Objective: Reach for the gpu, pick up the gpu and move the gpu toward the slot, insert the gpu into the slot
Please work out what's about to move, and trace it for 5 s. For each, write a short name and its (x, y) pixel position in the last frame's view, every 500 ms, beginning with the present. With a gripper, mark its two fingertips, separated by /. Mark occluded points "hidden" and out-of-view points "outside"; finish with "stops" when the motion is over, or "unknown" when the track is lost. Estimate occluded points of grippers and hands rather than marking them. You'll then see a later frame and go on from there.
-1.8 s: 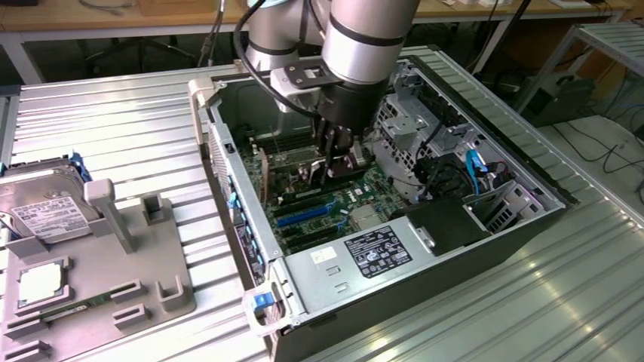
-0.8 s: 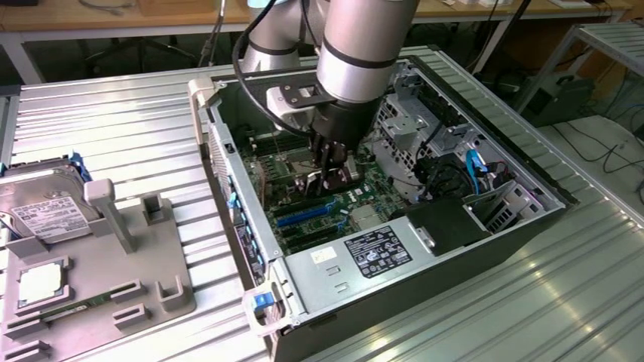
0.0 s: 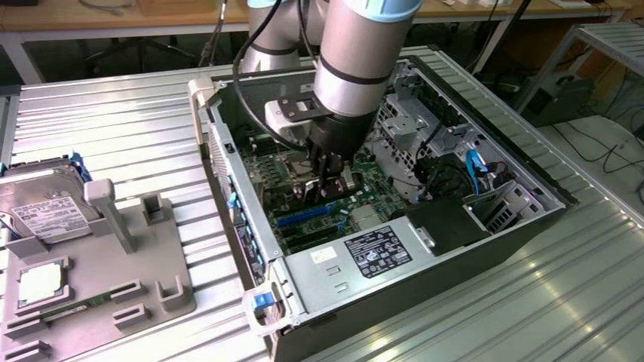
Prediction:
graphics card: (310, 192) (309, 193) (308, 194) (306, 196) (306, 197) (305, 198) (304, 199) (304, 200) stops
gripper: (316, 190)/(321, 199) (313, 193)/(318, 202) (313, 193)/(317, 202) (312, 193)/(317, 202) (312, 195)/(316, 204) (310, 196)/(315, 205) (310, 197)/(314, 206) (309, 198)/(313, 207) (308, 199)/(313, 209) stops

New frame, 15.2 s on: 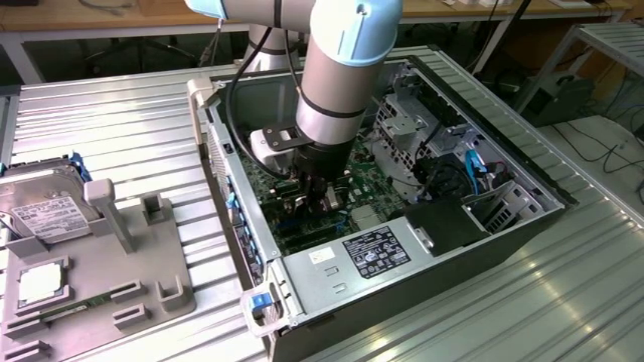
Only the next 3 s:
gripper: (302, 206)/(306, 216) (302, 206)/(306, 216) (302, 201)/(308, 214) (303, 195)/(309, 208) (304, 189)/(310, 202) (305, 183)/(312, 196) (306, 185)/(311, 194)

